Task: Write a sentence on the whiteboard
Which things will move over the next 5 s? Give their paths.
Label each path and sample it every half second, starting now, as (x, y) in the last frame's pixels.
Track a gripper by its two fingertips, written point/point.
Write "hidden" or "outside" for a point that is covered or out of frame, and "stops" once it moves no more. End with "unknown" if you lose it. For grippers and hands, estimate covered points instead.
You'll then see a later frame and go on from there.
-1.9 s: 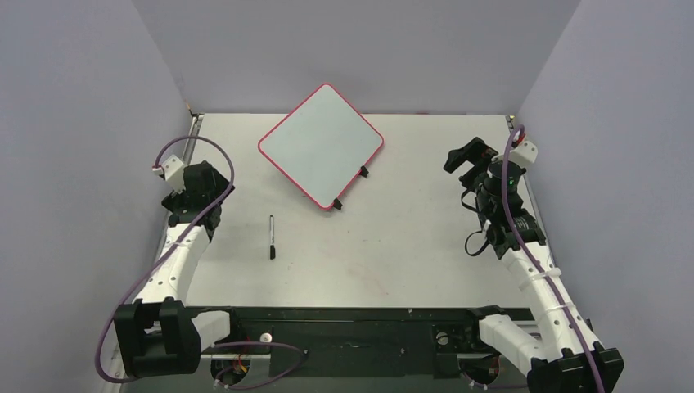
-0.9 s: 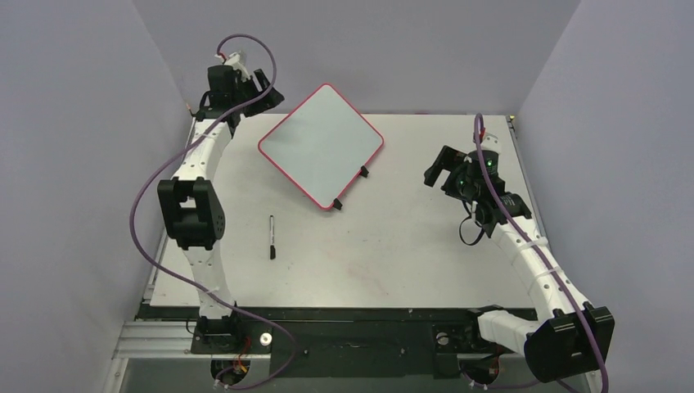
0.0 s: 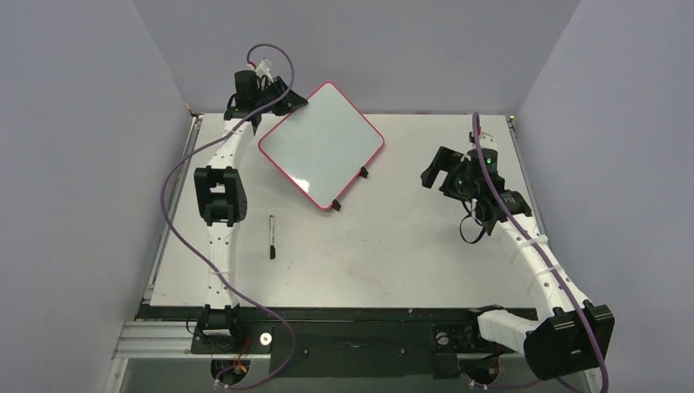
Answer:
red-framed whiteboard: (322, 145) (332, 157) (342, 169) (353, 182) (358, 188) stops
robot's left gripper: (304, 104)/(307, 102) (313, 109)/(315, 107) (347, 126)/(348, 126) (354, 140)/(356, 140) (353, 145)/(355, 145) (358, 151)/(365, 151) (322, 118)/(335, 117) (270, 167)/(284, 167) (264, 226)/(275, 225) (268, 241)/(279, 239) (269, 245)/(276, 244)
robot's right gripper: (423, 175)/(453, 185) (425, 177)/(455, 186) (428, 182)/(459, 192) (431, 188)/(463, 197) (431, 190)/(462, 199) (431, 190)/(463, 199) (431, 190)/(463, 199) (426, 188)/(458, 196) (418, 191)/(449, 196) stops

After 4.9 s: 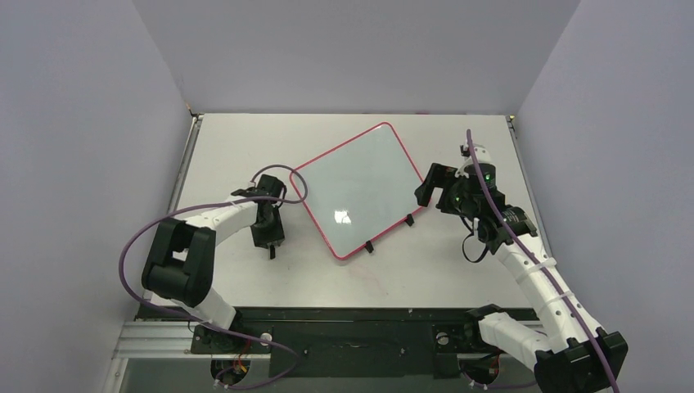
white marker pen: (271, 235) (270, 235) (265, 215) (293, 205) (348, 220) (359, 219) (363, 213) (365, 189) (365, 179) (367, 182) (367, 189)
black marker cap: (272, 252) (273, 252) (267, 231) (292, 222) (338, 237) (347, 236) (351, 230) (349, 202) (346, 190) (347, 193) (348, 198)
robot's left gripper: (268, 246)/(278, 244) (270, 245)/(272, 244) (264, 223)/(267, 222) (291, 208)/(293, 209) (347, 227)/(348, 229) (355, 223)/(357, 224) (352, 211)/(361, 220) (347, 196)/(353, 206) (354, 195)/(356, 203) (356, 196)/(356, 198) (355, 207)/(355, 209)
robot's right gripper: (417, 192)/(448, 197) (416, 191)/(448, 196) (408, 185)/(439, 188) (375, 189)/(397, 186) (350, 194)/(364, 190) (354, 207)/(359, 205) (357, 207)/(358, 206) (362, 179)/(363, 179) (361, 167)/(362, 167) (361, 168)/(362, 168) (360, 182)/(366, 178)

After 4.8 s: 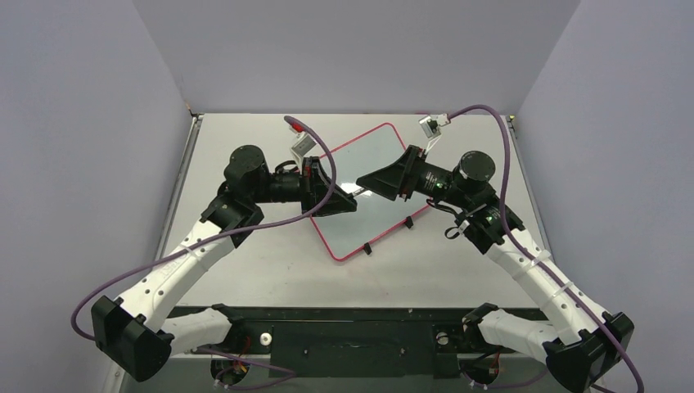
white marker pen: (368, 188) (367, 193) (366, 197) (365, 202) (365, 205) (366, 205) (367, 205) (370, 203) (380, 200) (386, 198) (390, 198)
black marker cap: (348, 196) (347, 201) (346, 205) (346, 209) (345, 212) (344, 212) (343, 211) (334, 210) (294, 205) (262, 220) (254, 241)
robot's left gripper: (356, 203)/(356, 205) (353, 211)/(353, 214) (354, 213)/(354, 215) (354, 215)/(354, 217) (353, 210)/(353, 215) (346, 205)/(347, 212) (347, 212)/(348, 214) (334, 207)/(334, 209) (301, 203)/(303, 204) (251, 214)/(254, 213) (251, 242)/(256, 238)
robot's right gripper: (358, 179)/(364, 176) (362, 190)/(366, 187) (359, 195)/(361, 193) (358, 199)/(360, 197) (358, 205)/(358, 204) (358, 203)/(359, 202) (357, 202)/(359, 201) (365, 195)/(366, 194) (373, 193)/(375, 193) (381, 194)/(383, 194) (384, 195)/(386, 195)

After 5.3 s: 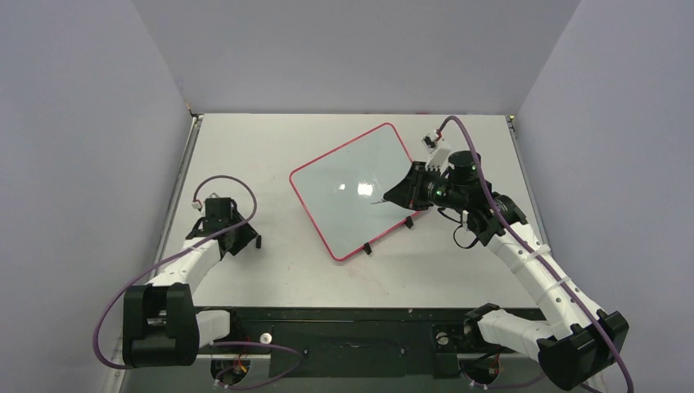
white marker pen: (391, 199) (393, 194) (394, 190) (389, 185) (376, 183) (363, 180) hidden hidden hidden hidden hidden
robot's left gripper: (246, 243)/(255, 235) (241, 198)/(253, 191) (282, 139)/(293, 136) (331, 149)/(335, 148) (331, 154)/(334, 152) (333, 167)/(334, 166) stops
robot's right gripper: (386, 195)/(388, 195) (390, 197)/(393, 197) (390, 188)/(393, 188) (383, 181)/(386, 181) (371, 182)/(374, 181) (355, 181)/(358, 180) (327, 182)/(330, 181) (317, 178)/(320, 177) (315, 178)/(318, 176) (316, 178)/(319, 177) (323, 184)/(326, 183)

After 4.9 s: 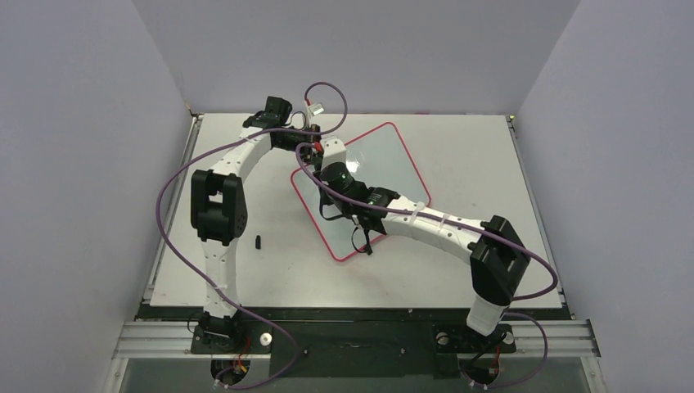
robot's right gripper: (322, 183)/(325, 182) (327, 187)/(330, 186) (325, 177)/(329, 176) (324, 170)/(327, 169) (325, 176)/(328, 175) (326, 185)/(330, 184) (328, 188)/(332, 187) (334, 199)/(337, 198) (338, 191)/(341, 190) (340, 171)/(344, 171) (336, 173)/(339, 173)

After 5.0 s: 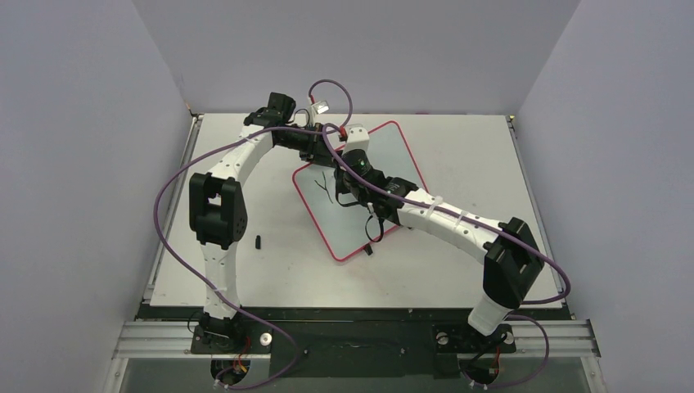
robot's right gripper: (336, 174)/(339, 173) (334, 183)/(337, 182) (340, 185)/(343, 184) (341, 174)/(344, 173) (340, 174)/(343, 174) (347, 167)/(350, 166) (344, 166)/(347, 166) (343, 167)/(347, 166) (351, 178)/(354, 178) (359, 172)/(362, 171) (352, 157)/(356, 157)

